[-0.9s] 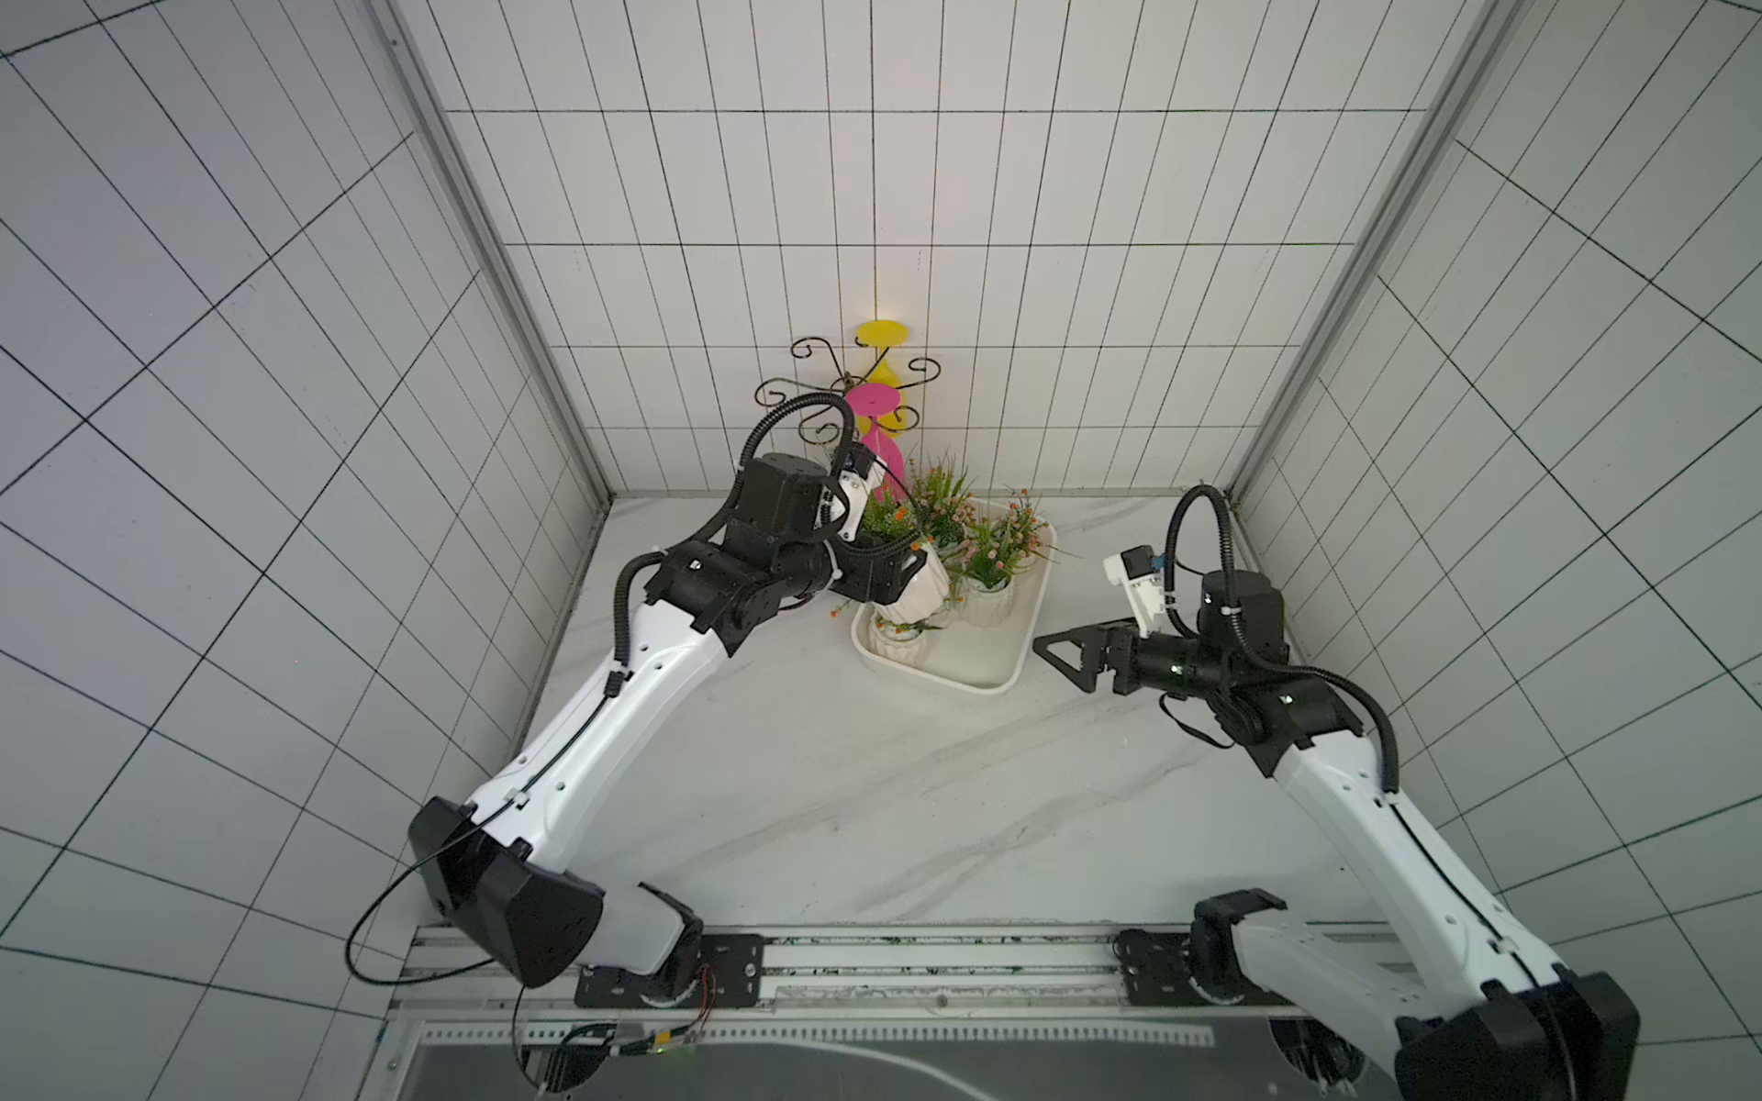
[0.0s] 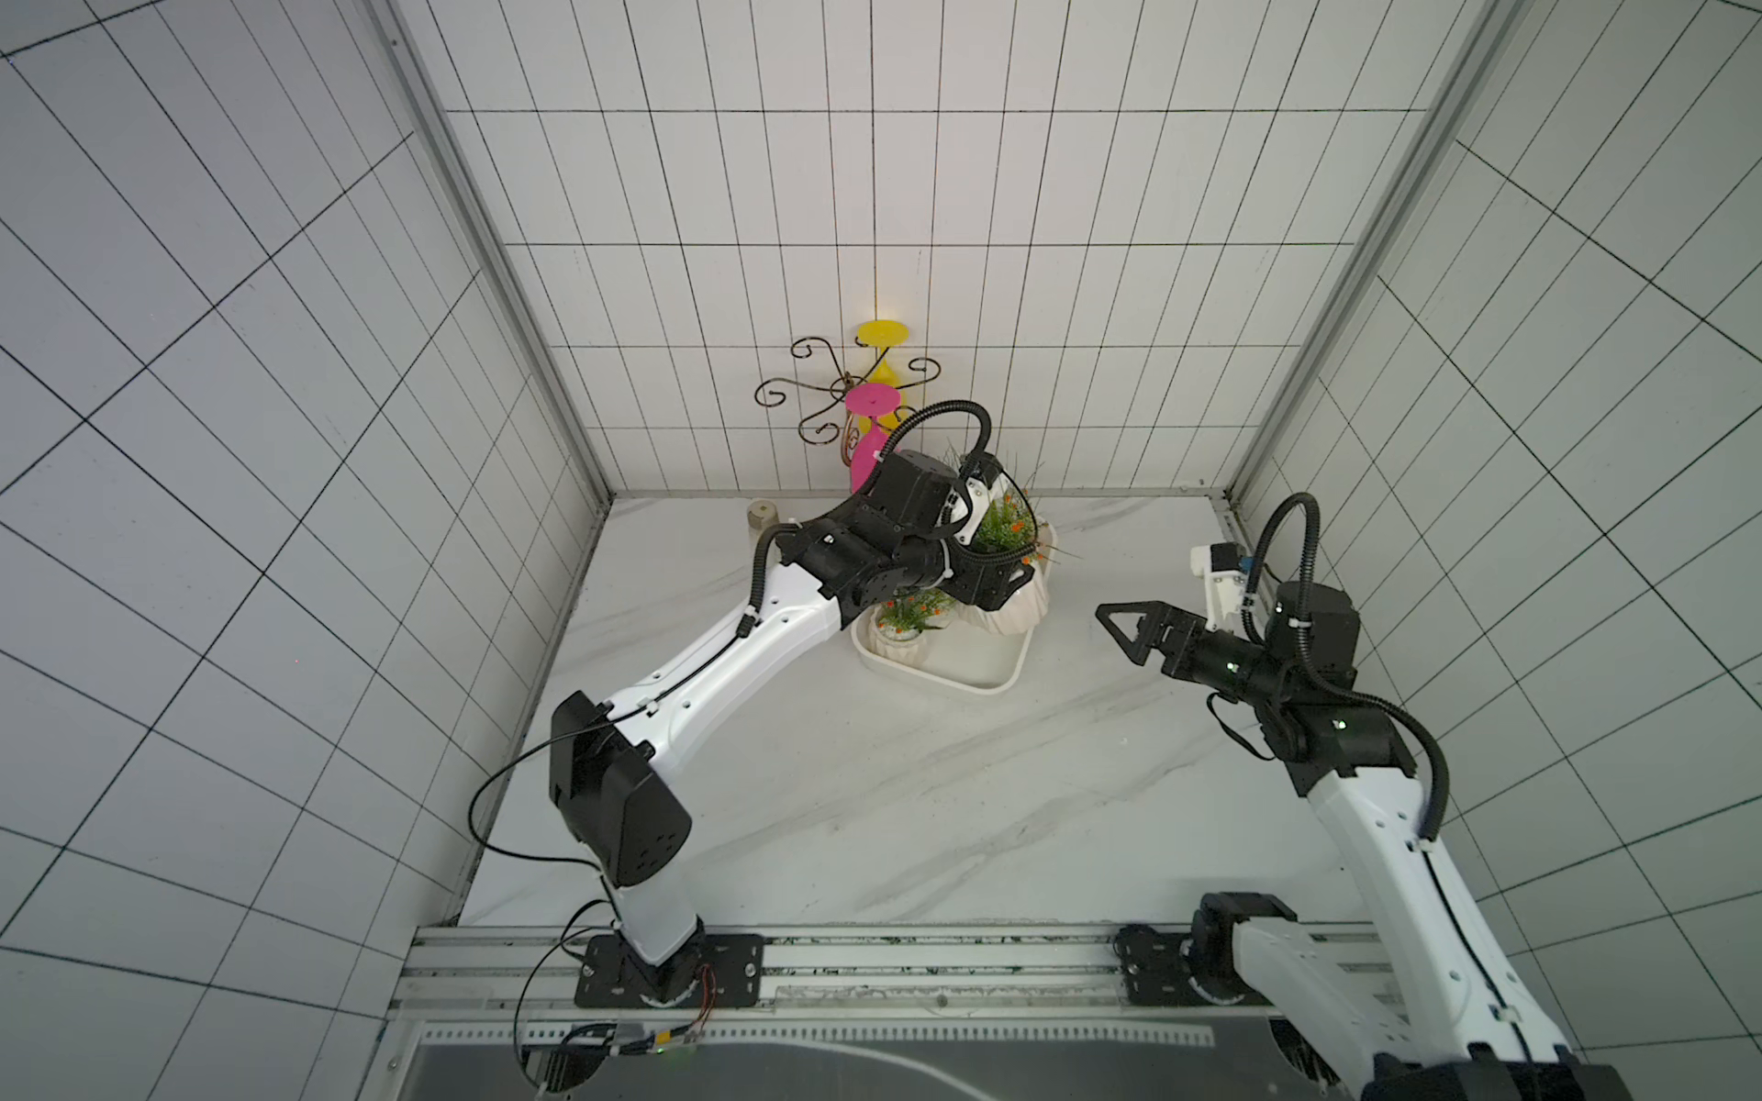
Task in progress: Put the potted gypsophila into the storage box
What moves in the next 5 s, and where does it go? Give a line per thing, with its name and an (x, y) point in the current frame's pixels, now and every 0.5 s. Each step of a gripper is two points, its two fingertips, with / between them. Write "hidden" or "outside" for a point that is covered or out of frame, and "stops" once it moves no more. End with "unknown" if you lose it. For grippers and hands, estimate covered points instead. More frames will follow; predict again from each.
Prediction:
potted gypsophila in white pot: (1010, 573) (1008, 589) (991, 611) (983, 619) (976, 628) (971, 636) stops
left gripper: (1019, 564)/(1035, 575) (1016, 584)/(1035, 597) (999, 606)/(1016, 625) (991, 615)/(1008, 633) (983, 625)/(1000, 640) (976, 633)/(996, 647) (974, 638)/(997, 652) (974, 632)/(1004, 649) (979, 616)/(1008, 634) (982, 590)/(1008, 614) (887, 576)/(927, 604)

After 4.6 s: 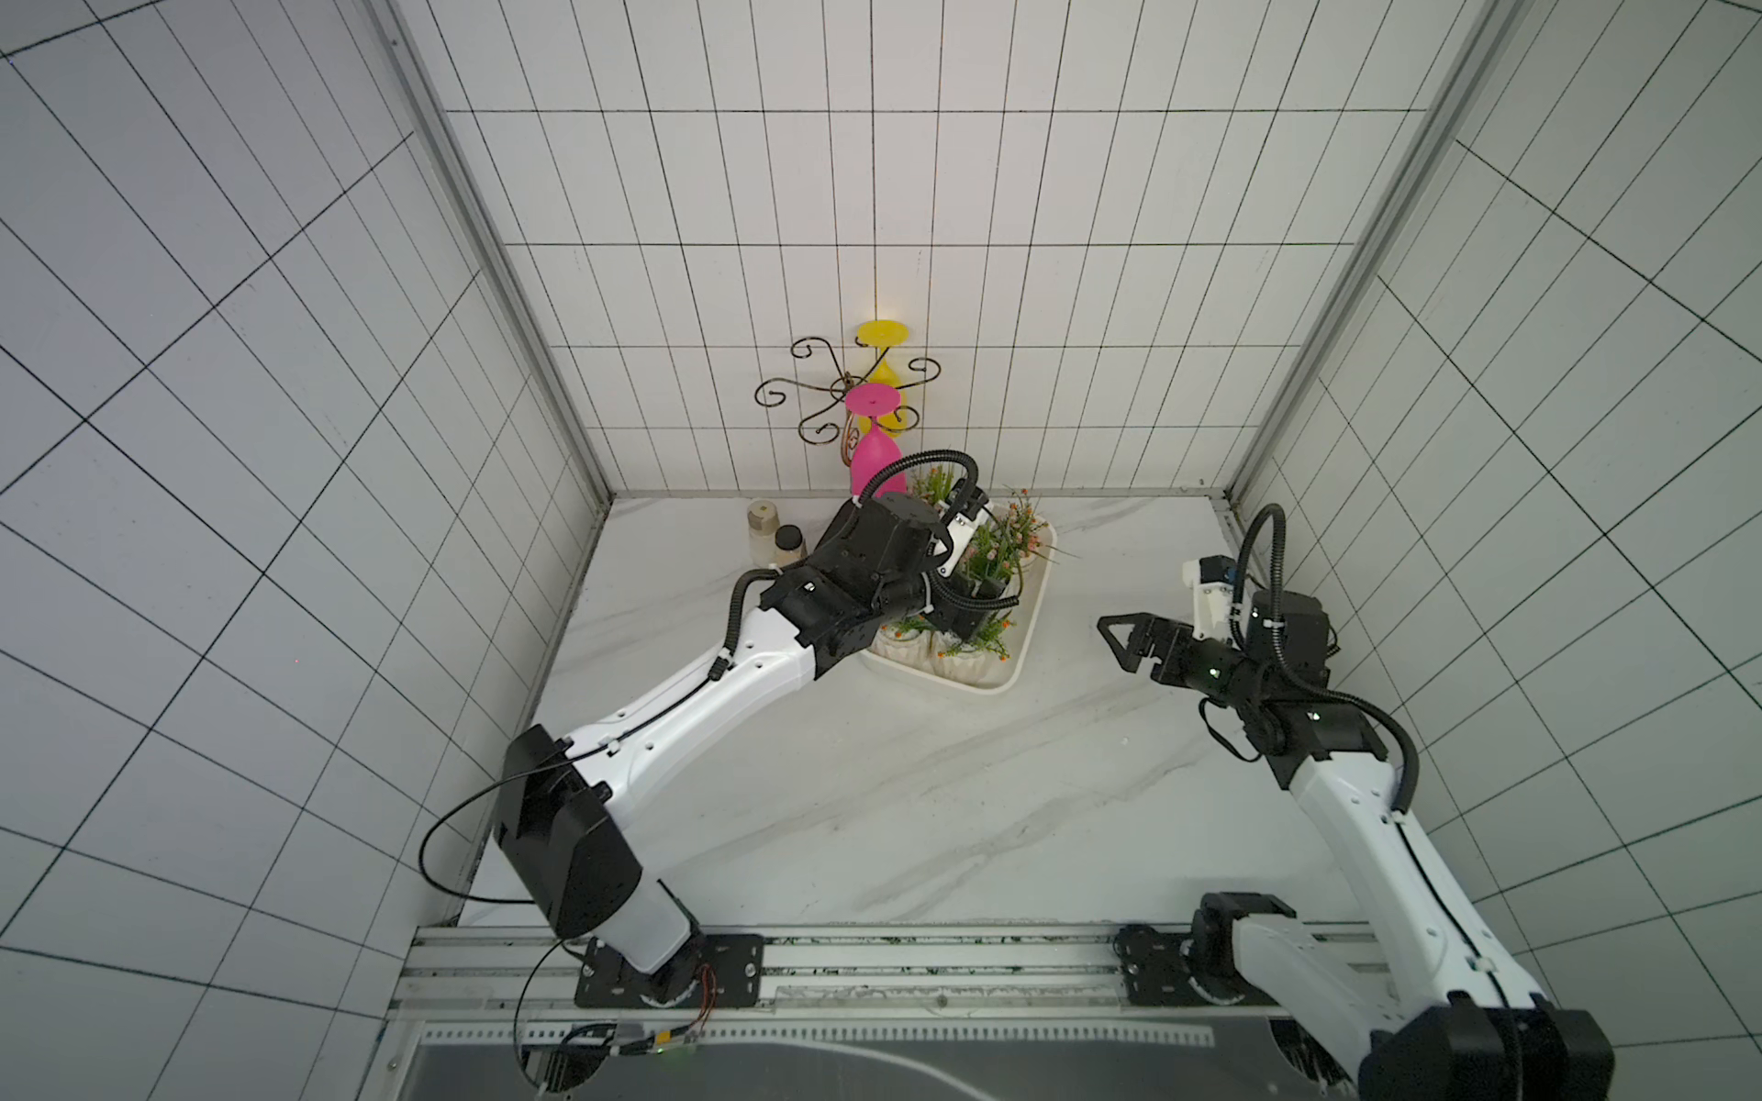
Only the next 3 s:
left gripper: (983, 584)/(1008, 608) (852, 573)/(898, 603) (721, 563)/(787, 597) (661, 585)/(739, 601) (647, 628)/(732, 611) (661, 625)/(743, 615) (674, 622)/(754, 619)
right gripper: (1096, 622)/(1126, 672) (1119, 614)/(1135, 665) (1142, 606)/(1144, 658) (1144, 611)/(1142, 664) (1132, 625)/(1132, 680) stops

